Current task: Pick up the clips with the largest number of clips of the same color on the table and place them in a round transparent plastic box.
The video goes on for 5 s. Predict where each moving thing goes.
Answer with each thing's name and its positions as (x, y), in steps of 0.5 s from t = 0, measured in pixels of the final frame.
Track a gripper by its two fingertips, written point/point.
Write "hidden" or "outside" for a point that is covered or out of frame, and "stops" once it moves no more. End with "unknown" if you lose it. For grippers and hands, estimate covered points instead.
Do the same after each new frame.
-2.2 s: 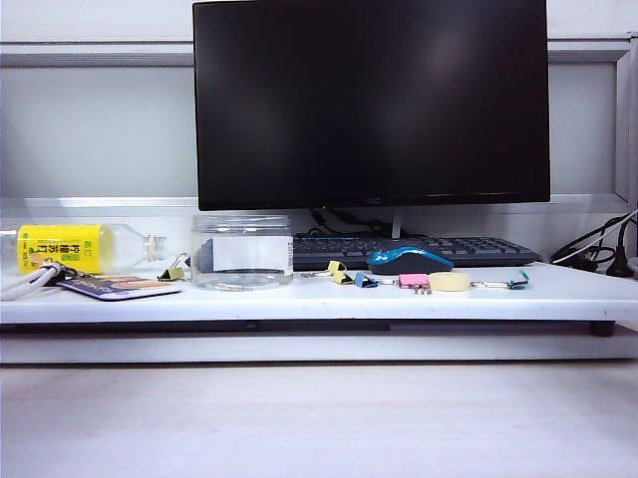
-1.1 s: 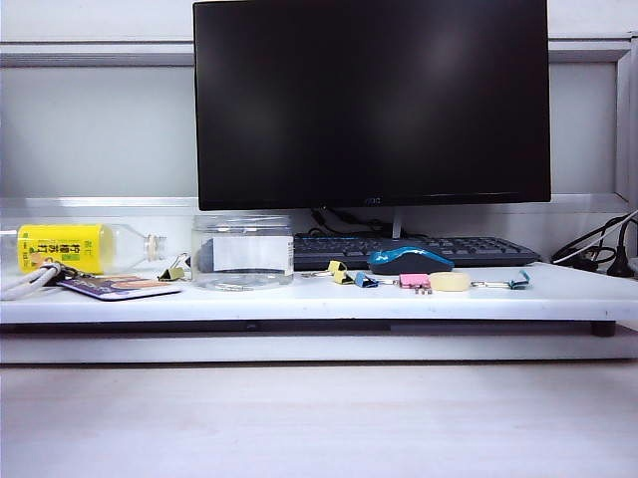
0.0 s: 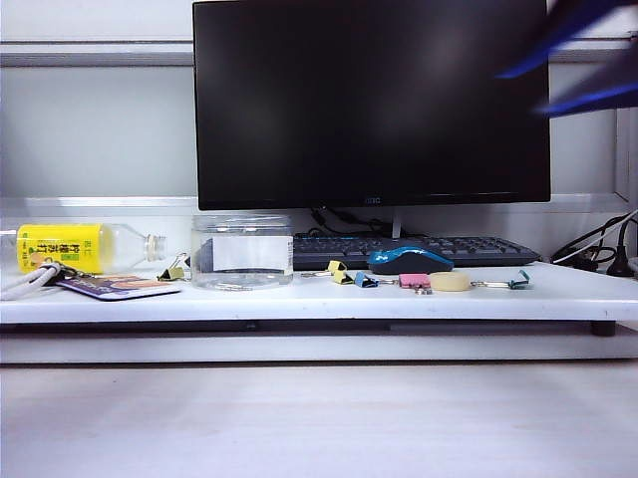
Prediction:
robot's left gripper: outside outside outside (17, 161)/(41, 92) outside/(40, 150) (45, 193)/(107, 152) (114, 213)/(176, 176) (110, 214)/(173, 180) stops
robot's right gripper: (506, 72)/(539, 110) (354, 124)/(386, 148) (358, 198)/(391, 208) (355, 205)/(388, 213) (346, 215)/(380, 223) (337, 214)/(371, 224) (332, 241)/(366, 248) (328, 254)/(363, 256) (323, 273)/(358, 271) (332, 269)/(342, 269) (327, 270)/(345, 269)

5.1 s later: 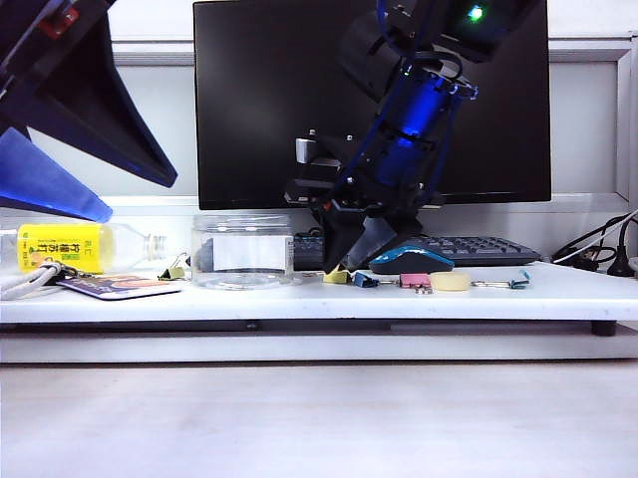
large yellow binder clip: (335, 277) (323, 276) (321, 275) (326, 276) (327, 276) (330, 276) (337, 275) (351, 274) (369, 273) (381, 273) (381, 273)
robot's left gripper: (109, 215)/(173, 180) (106, 218)/(171, 184) (101, 226)/(165, 193) (99, 229)/(164, 196) (98, 230)/(164, 196) (95, 234)/(161, 201) stops
robot's right gripper: (326, 270)/(346, 269) (315, 279)/(329, 278) (322, 272)/(323, 272) (321, 235)/(328, 236) (312, 253)/(350, 253) (303, 279)/(341, 278) (318, 282)/(331, 282) (330, 281)/(335, 281) (354, 260)/(359, 259) (351, 262)/(383, 261) (361, 270)/(399, 266)

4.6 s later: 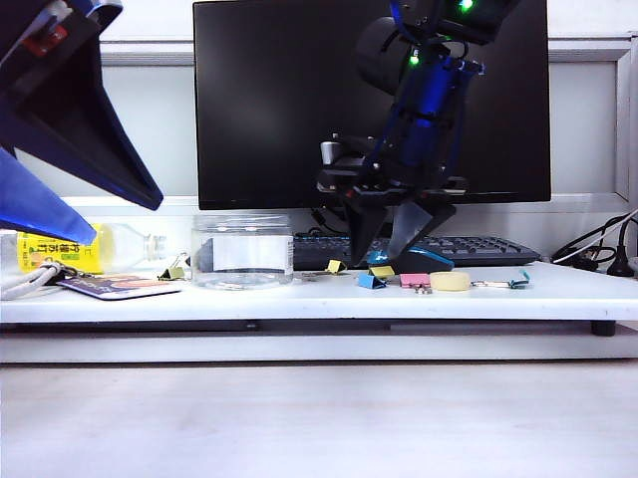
large yellow binder clip: (381, 273) (381, 273) (383, 273) (382, 273) (365, 230) (298, 176) (234, 165) (239, 191) (234, 261) (219, 271) (215, 274)
robot's left gripper: (93, 237)/(159, 203) (93, 237)/(159, 203) (93, 237)/(159, 203) (93, 237)/(159, 204) (93, 237)/(159, 204) (93, 237)/(159, 204) (89, 241)/(155, 208) (72, 260)/(140, 231) (72, 260)/(140, 230) (72, 260)/(139, 231) (81, 249)/(142, 227)
robot's right gripper: (356, 263)/(389, 261) (362, 271)/(400, 267) (366, 274)/(398, 271) (366, 282)/(384, 280) (366, 270)/(383, 269) (276, 161)/(292, 172) (221, 168)/(238, 179) (224, 195)/(241, 204) (223, 195)/(253, 210) (296, 146)/(317, 154) (341, 193)/(348, 189)

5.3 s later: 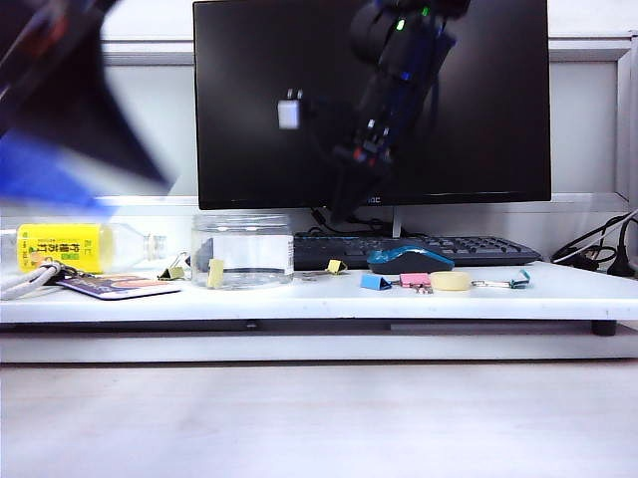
yellow binder clip: (334, 268) (334, 268) (334, 268) (334, 268) (334, 268) (332, 268) (325, 268) (310, 268) (311, 259) (319, 241) (279, 197)
robot's left gripper: (113, 212)/(170, 186) (191, 170)/(249, 143) (217, 82)/(265, 54) (215, 88)/(254, 70) (215, 88)/(254, 71) (215, 89)/(254, 71) (213, 92)/(252, 73) (211, 94)/(250, 76) (210, 96)/(249, 77) (166, 63)/(208, 53) (79, 78)/(135, 84)
robot's right gripper: (332, 222)/(337, 212) (335, 232)/(338, 218) (342, 264)/(341, 247) (338, 269)/(336, 250) (327, 278)/(326, 258) (332, 279)/(335, 263) (330, 281)/(336, 273) (318, 279)/(325, 274) (316, 275)/(320, 273) (331, 247)/(334, 245) (319, 186)/(323, 187)

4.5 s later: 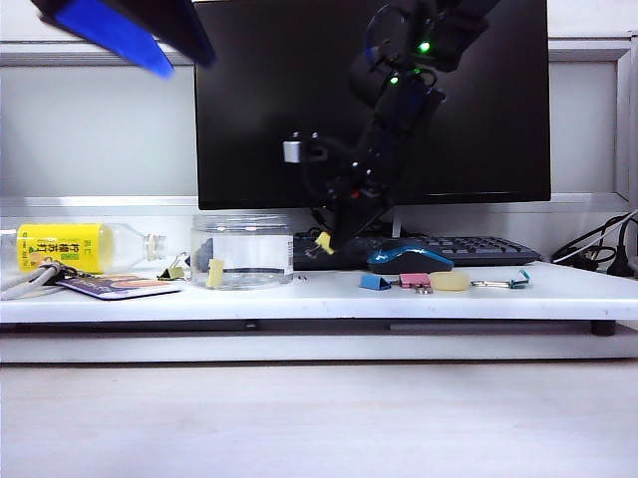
yellow binder clip: (322, 244) (282, 200) (242, 155) (238, 202) (257, 248) (266, 273) stops
robot's left gripper: (169, 69)/(211, 59) (81, 77)/(136, 84) (67, 65)/(127, 65) (57, 73)/(116, 73) (55, 73)/(114, 74) outside/(50, 60) (6, 92)/(60, 73) (15, 89)/(67, 67) (30, 105)/(80, 77) (44, 103)/(91, 71) (57, 151)/(99, 129)
robot's right gripper: (330, 249)/(333, 247) (322, 191)/(326, 191) (256, 160)/(260, 163) (246, 203)/(251, 206) (238, 195)/(252, 204) (246, 69)/(260, 80) outside/(301, 11) outside outside outside outside

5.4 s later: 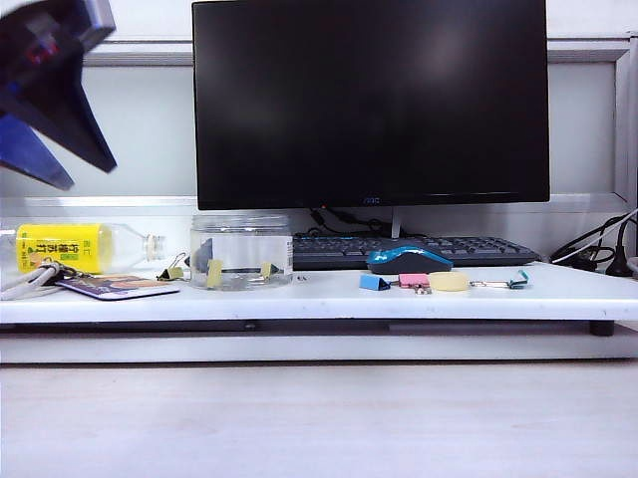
yellow binder clip: (173, 271) (173, 271) (173, 271) (173, 271) (173, 271) (173, 271) (174, 271) (182, 271) (187, 269) (182, 271) (181, 272)
robot's left gripper: (69, 187)/(111, 170) (85, 210)/(128, 204) (112, 231)/(157, 237) (120, 225)/(167, 234) (137, 238)/(182, 243) (155, 249)/(196, 249) (163, 262)/(200, 261) (183, 260)/(195, 259) (191, 257)/(198, 256) (182, 180)/(189, 179) (162, 239)/(195, 239)
robot's right gripper: outside outside outside outside outside outside outside outside outside outside/(300, 8) outside/(299, 7)

